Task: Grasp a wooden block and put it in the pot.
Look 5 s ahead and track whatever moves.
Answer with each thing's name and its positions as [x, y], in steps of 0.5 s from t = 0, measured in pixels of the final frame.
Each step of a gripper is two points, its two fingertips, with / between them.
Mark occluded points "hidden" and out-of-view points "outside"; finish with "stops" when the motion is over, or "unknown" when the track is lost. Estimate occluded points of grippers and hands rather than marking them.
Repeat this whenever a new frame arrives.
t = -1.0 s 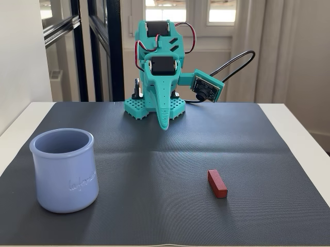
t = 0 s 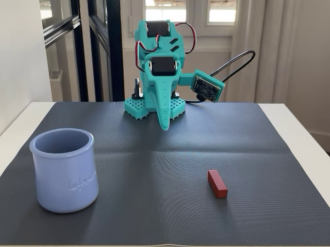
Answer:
red wooden block: [217, 184] [217, 184] [217, 184] [217, 184] [217, 184] [217, 184] [227, 183] [215, 164] [165, 132] [88, 105] [68, 108]
gripper: [166, 129]/[166, 129] [199, 104]/[199, 104] [228, 124]/[215, 125] [221, 166]/[205, 167] [226, 179]/[210, 180] [236, 185]/[215, 187] [237, 190]/[228, 190] [233, 183]/[227, 184] [167, 130]/[159, 130] [76, 106]/[69, 104] [71, 121]/[64, 119]

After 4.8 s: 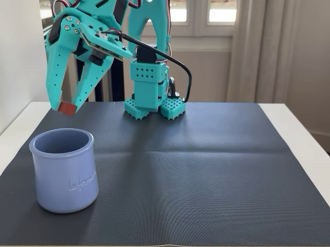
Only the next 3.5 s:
gripper: [68, 114]/[61, 112] [72, 123]/[60, 120] [85, 108]/[84, 108] [152, 70]/[152, 69] [160, 116]/[161, 116] [160, 127]/[160, 126] stops

